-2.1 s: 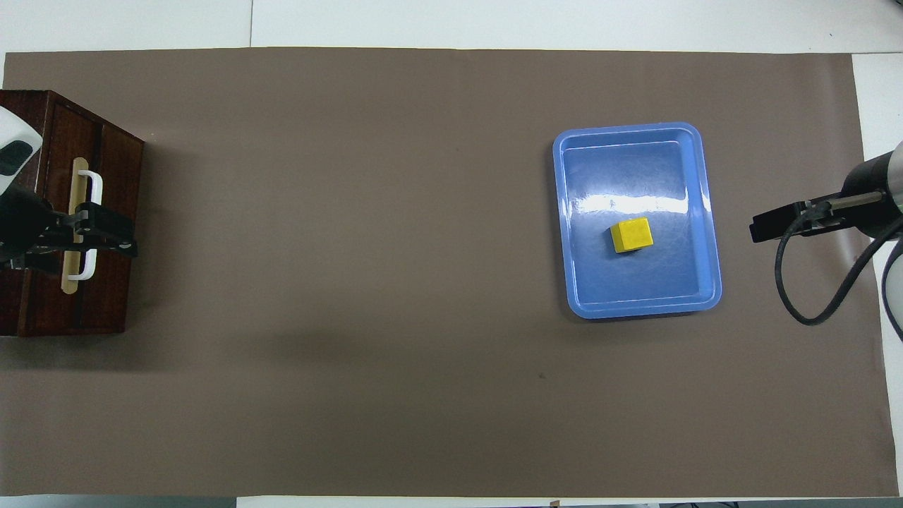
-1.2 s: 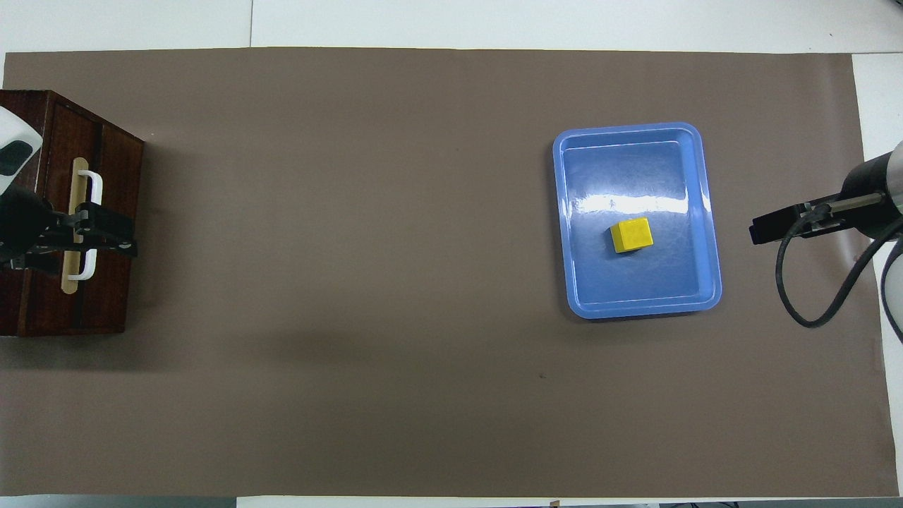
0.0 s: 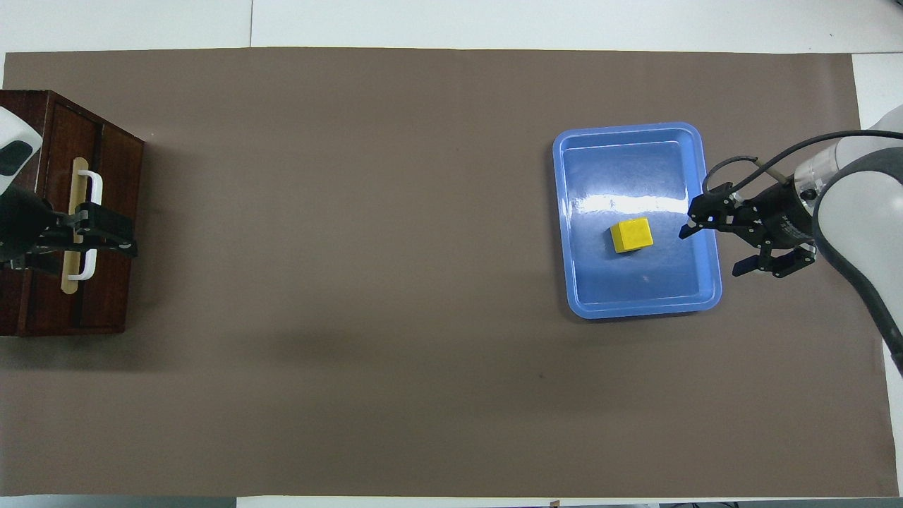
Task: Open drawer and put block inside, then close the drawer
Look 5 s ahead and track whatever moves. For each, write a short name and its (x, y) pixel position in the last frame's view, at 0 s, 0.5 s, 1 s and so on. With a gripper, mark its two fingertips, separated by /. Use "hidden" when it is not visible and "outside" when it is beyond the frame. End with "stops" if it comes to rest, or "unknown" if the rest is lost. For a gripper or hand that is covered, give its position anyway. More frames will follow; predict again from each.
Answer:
yellow block: (632, 234) (632, 234) (632, 234) (632, 234) (632, 234) (632, 237) (630, 234) (610, 214) (538, 196) (457, 198) (416, 200)
wooden drawer with white handle: (65, 222) (65, 222) (65, 222) (65, 222) (65, 222) (65, 222) (65, 222) (71, 221) (94, 221) (110, 222) (110, 222)
robot's left gripper: (128, 247)/(53, 264) (128, 247)/(53, 264) (128, 247)/(53, 264) (128, 247)/(53, 263) (121, 217)/(47, 233) (139, 213)/(69, 213) (149, 207)/(83, 198) (157, 210)/(93, 200) (238, 214)/(179, 206) (244, 217)/(182, 214) (266, 181)/(218, 226)
robot's right gripper: (720, 267)/(676, 227) (672, 264)/(646, 215) (659, 258)/(638, 209) (654, 256)/(636, 208) (649, 259)/(631, 213) (645, 258)/(629, 217) (637, 251)/(626, 224) (619, 222)/(606, 193) (531, 216)/(516, 183) (455, 213)/(447, 178) (422, 218)/(417, 182)

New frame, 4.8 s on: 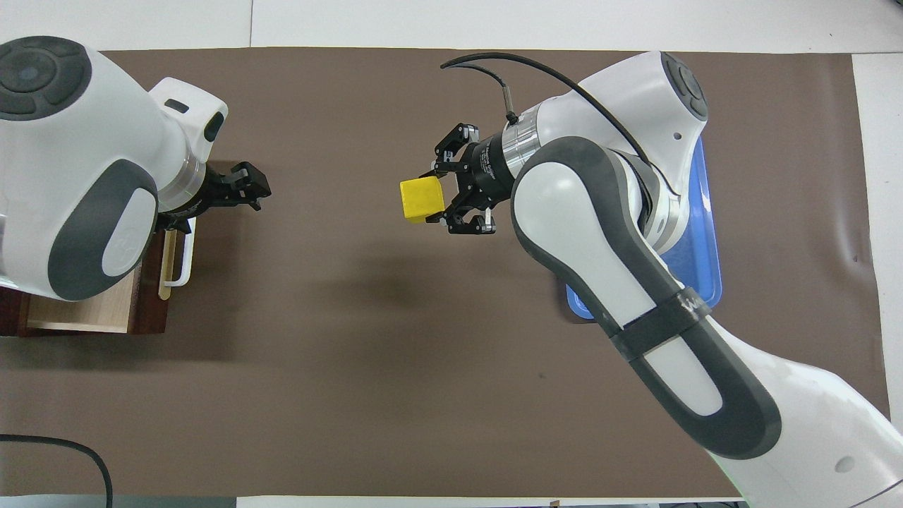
yellow block: (422, 198) (405, 203) (390, 203) (391, 204) (352, 201) (191, 183) (118, 197) (112, 213) (119, 219) (121, 223) hidden
wooden drawer with white handle: (110, 222) (110, 222) (110, 222) (110, 222) (110, 222) (110, 222) (110, 222) (110, 222) (110, 222) (97, 222) (77, 222)
robot's left gripper: (253, 201)/(189, 224) (296, 168)/(281, 230) (366, 184)/(371, 245) (370, 187)/(378, 237) (371, 192)/(376, 227) (220, 163)/(222, 201) (81, 174)/(76, 212) (97, 193)/(91, 232) (192, 169)/(183, 230) (165, 182)/(157, 239) (69, 187)/(53, 244)
robot's right gripper: (429, 218)/(423, 182) (413, 222)/(408, 187) (391, 225)/(388, 189) (394, 224)/(391, 188) (394, 226)/(390, 191) (403, 231)/(399, 168) (490, 213)/(473, 149) (632, 225)/(580, 185) (765, 203)/(698, 203) (853, 218)/(777, 230) (841, 234)/(767, 246)

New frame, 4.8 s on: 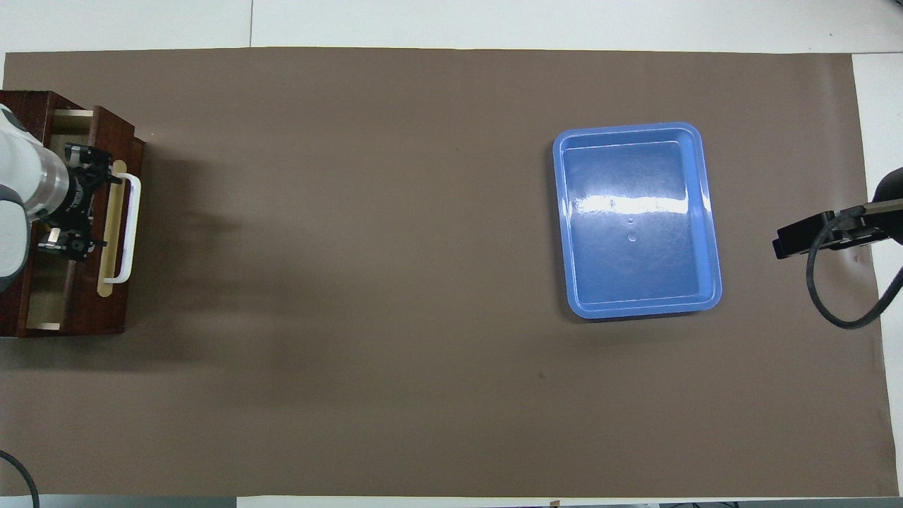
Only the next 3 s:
robot's left gripper: (115, 180)/(102, 237) (80, 188)/(58, 244) (139, 220)/(75, 256) (154, 236)/(82, 249) (155, 242)/(81, 251) (147, 252)/(69, 257) (101, 251)/(22, 252)

